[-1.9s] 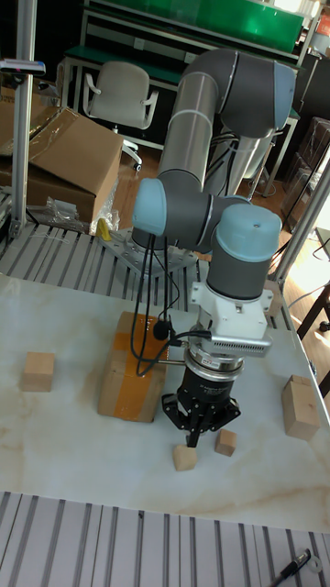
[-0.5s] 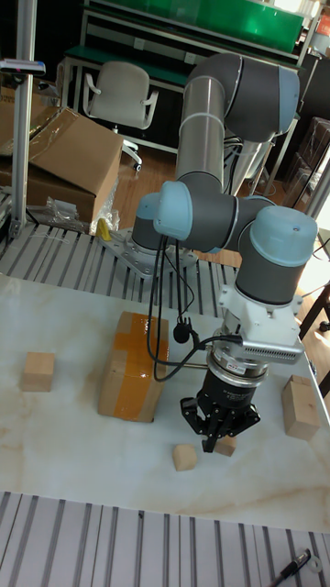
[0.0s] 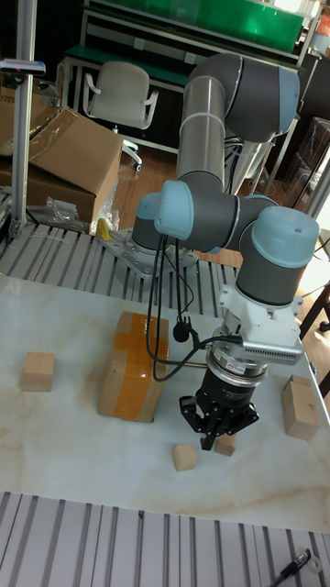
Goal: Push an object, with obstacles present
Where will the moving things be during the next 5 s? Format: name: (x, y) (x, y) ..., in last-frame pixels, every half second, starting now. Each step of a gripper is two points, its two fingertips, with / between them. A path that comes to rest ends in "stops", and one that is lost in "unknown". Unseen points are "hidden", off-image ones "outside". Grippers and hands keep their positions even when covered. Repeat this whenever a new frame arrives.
small light wooden cube: (185, 457) (185, 457) (185, 457) (185, 457) (170, 456) (156, 454) (141, 452) (127, 450) (112, 447) (95, 443) (75, 438)
black two-finger gripper: (204, 449)/(208, 449) (205, 453)/(210, 453) (206, 457)/(211, 458) (207, 461)/(212, 462) (190, 461)/(194, 461) (172, 460)/(177, 460) (156, 458)/(160, 459) (140, 455)/(145, 455) (125, 451)/(129, 452) (107, 447)/(112, 447) (87, 442)/(92, 442)

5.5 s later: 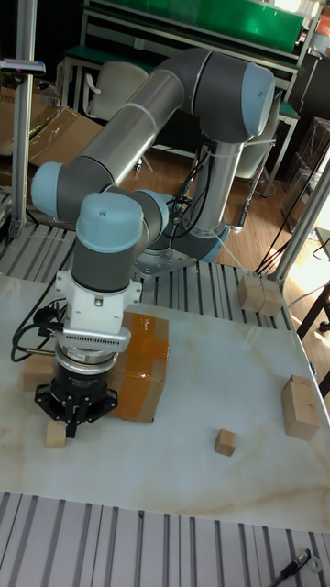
black two-finger gripper: (68, 437)/(73, 437) (69, 436)/(73, 437) (72, 437)/(77, 438) (77, 440)/(82, 441) (78, 443)/(83, 443) (68, 448)/(73, 448) (58, 453)/(62, 454) (55, 452)/(59, 452) (53, 448)/(58, 448) (52, 445)/(57, 445) (54, 444)/(59, 444)

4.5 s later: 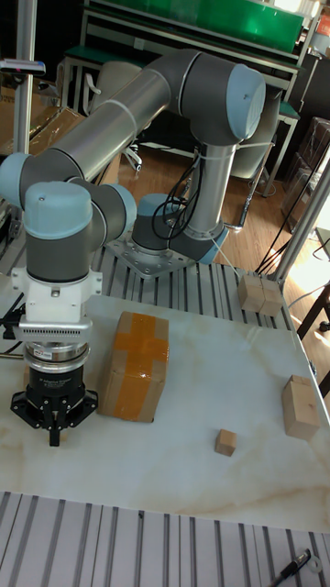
small light wooden cube: (57, 429) (58, 428) (57, 423) (59, 415) (61, 406) (63, 398) (64, 393) (65, 389) (65, 382) (65, 376) (65, 370)
black two-finger gripper: (52, 445)/(57, 445) (54, 444)/(59, 444) (54, 439)/(58, 439) (56, 430)/(60, 430) (58, 421)/(63, 421) (61, 411)/(65, 411) (62, 406)/(66, 406) (63, 402)/(68, 402) (62, 395)/(66, 396) (61, 388)/(65, 389) (60, 383)/(64, 383)

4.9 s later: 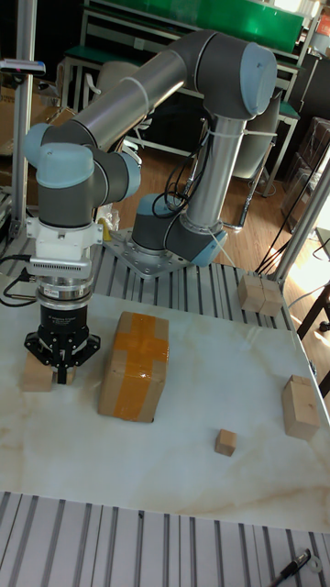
small light wooden cube: (65, 370) (65, 370) (65, 370) (66, 370) (67, 366) (68, 363) (68, 358) (68, 353) (67, 347) (66, 343) (65, 343)
black two-finger gripper: (60, 383)/(64, 383) (62, 383)/(66, 384) (64, 384)/(68, 384) (66, 384)/(70, 384) (66, 379)/(70, 379) (67, 375)/(71, 375) (67, 370)/(72, 370) (67, 364)/(71, 364) (66, 358)/(70, 358) (64, 353)/(68, 353) (67, 352)/(72, 352)

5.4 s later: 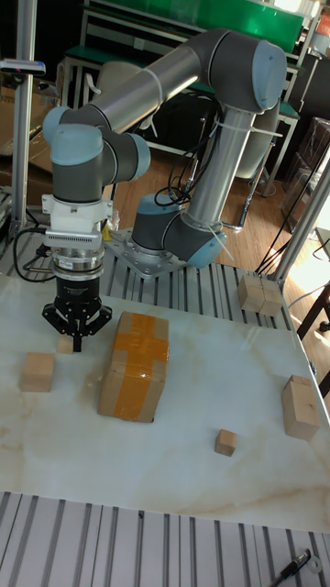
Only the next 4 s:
small light wooden cube: (65, 343) (64, 342) (63, 342) (60, 341) (57, 339) stops
black two-finger gripper: (75, 351)/(79, 351) (74, 348)/(78, 348) (73, 346)/(77, 346) (72, 344)/(76, 344) (71, 344)/(75, 344) (77, 338)/(81, 338) (83, 333)/(87, 333) (93, 327)/(97, 327) (105, 320)/(110, 321)

